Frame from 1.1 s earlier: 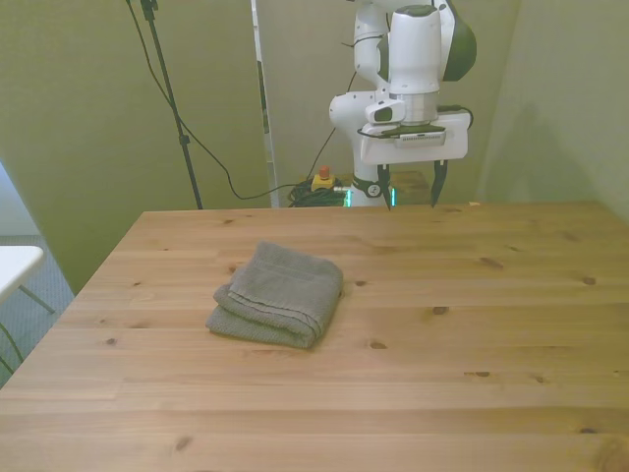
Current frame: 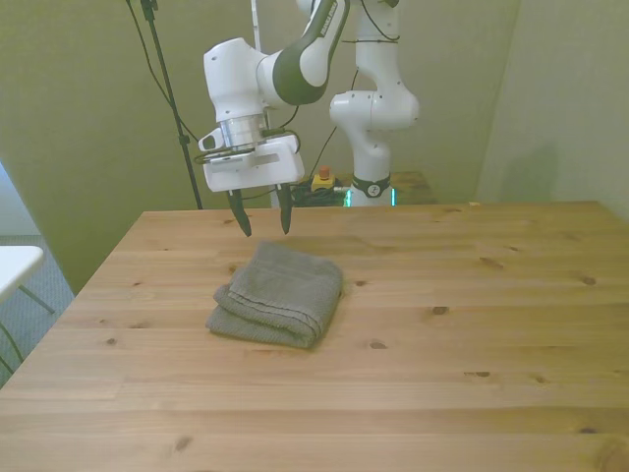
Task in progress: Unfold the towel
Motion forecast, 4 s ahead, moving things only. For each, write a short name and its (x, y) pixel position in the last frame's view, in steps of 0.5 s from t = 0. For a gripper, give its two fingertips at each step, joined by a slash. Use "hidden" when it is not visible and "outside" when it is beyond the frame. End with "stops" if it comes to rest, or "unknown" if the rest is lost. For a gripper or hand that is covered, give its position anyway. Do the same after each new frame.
gray towel: (280, 296) (280, 296) (280, 296) (280, 296) (280, 296) (281, 297) (293, 289) (324, 287) (328, 291)
gripper: (250, 231)/(284, 229) (253, 256)/(287, 246) (252, 259)/(283, 247) (252, 260)/(278, 250) (257, 257)/(272, 251) (265, 251)/(266, 251) (329, 210)/(329, 210) (391, 209)/(391, 209) (390, 220)/(390, 220)

